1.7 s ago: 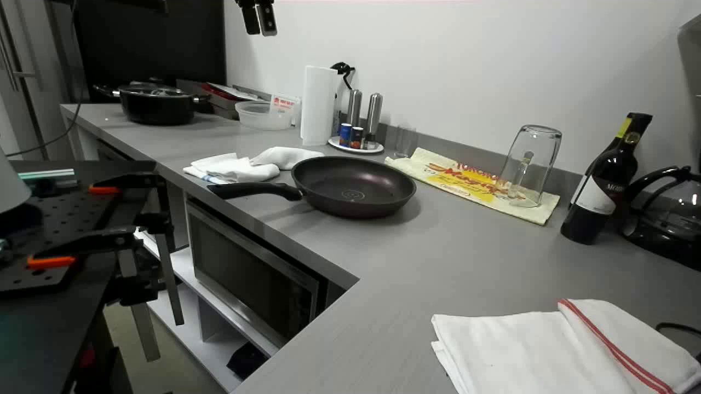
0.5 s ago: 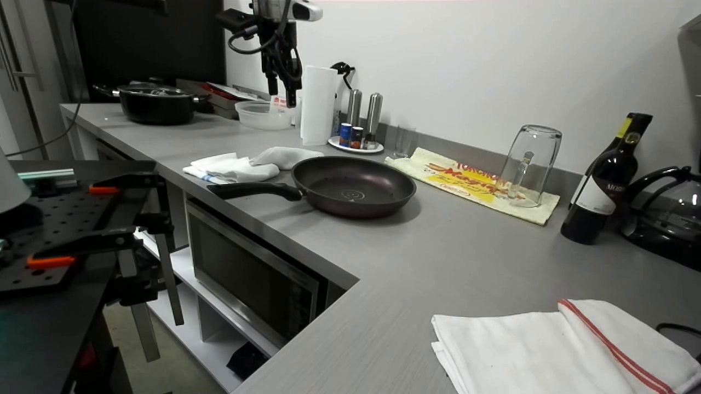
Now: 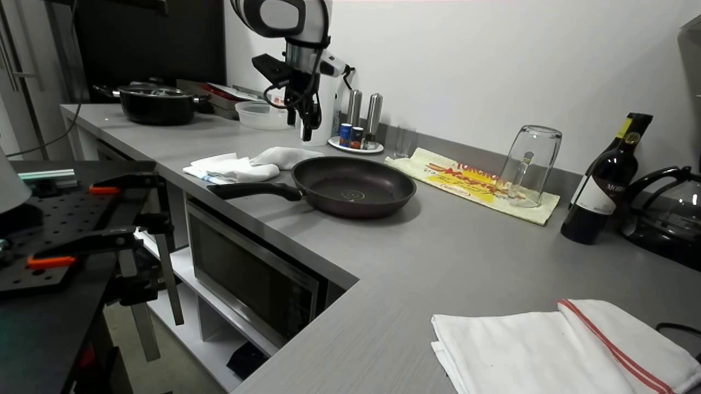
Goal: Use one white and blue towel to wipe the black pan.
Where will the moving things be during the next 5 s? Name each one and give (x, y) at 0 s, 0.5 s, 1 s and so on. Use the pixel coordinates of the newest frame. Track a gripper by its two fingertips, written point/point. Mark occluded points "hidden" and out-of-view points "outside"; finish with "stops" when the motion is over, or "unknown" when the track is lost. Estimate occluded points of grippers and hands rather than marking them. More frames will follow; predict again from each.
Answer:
white and blue towel: (286, 159) (285, 158) (285, 158) (282, 157) (278, 157) (274, 157) (282, 145) (309, 133) (330, 152) (343, 169) (364, 172)
gripper: (306, 141)/(292, 126) (301, 148)/(287, 131) (296, 152)/(283, 135) (296, 158)/(281, 141) (289, 164)/(274, 148) (279, 160)/(273, 154) (283, 148)/(281, 144) (314, 114)/(310, 111) (332, 148)/(327, 146) (343, 166)/(337, 165) (365, 164)/(359, 164)

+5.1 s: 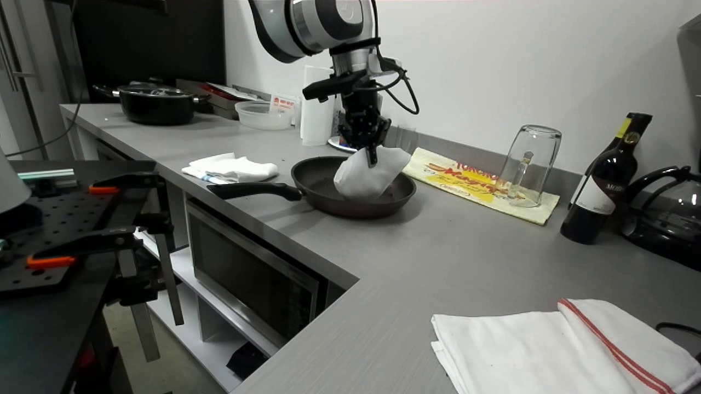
white and blue towel: (371, 173) (388, 181) (390, 190) (390, 192) (388, 193) (374, 188) (360, 182) (349, 175) (339, 165) (335, 128) (292, 134)
gripper: (372, 167)/(366, 167) (388, 182)/(383, 182) (390, 200)/(385, 200) (388, 209)/(382, 210) (387, 211)/(382, 211) (375, 201)/(370, 199) (358, 188)/(354, 187) (341, 182)/(339, 179) (337, 168)/(335, 164) (337, 124)/(336, 120) (292, 123)/(291, 119)

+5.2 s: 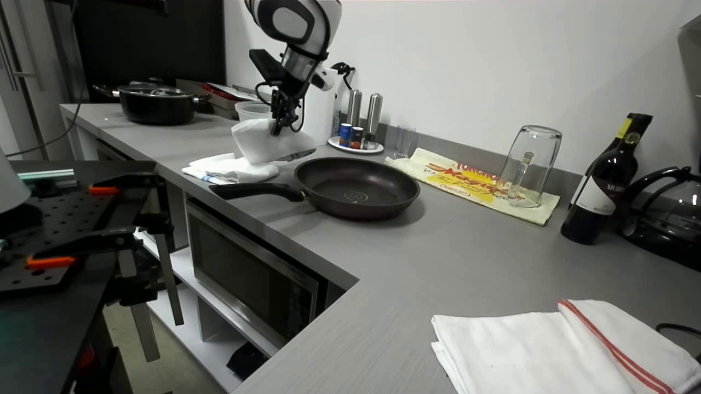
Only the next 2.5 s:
white and blue towel: (271, 141) (274, 142) (278, 144) (280, 146) (280, 152) (279, 156)
gripper: (274, 136)/(272, 133) (261, 142)/(259, 139) (279, 138)/(276, 136) (281, 136)/(272, 130) (258, 132)/(241, 118) (234, 123)/(219, 109)

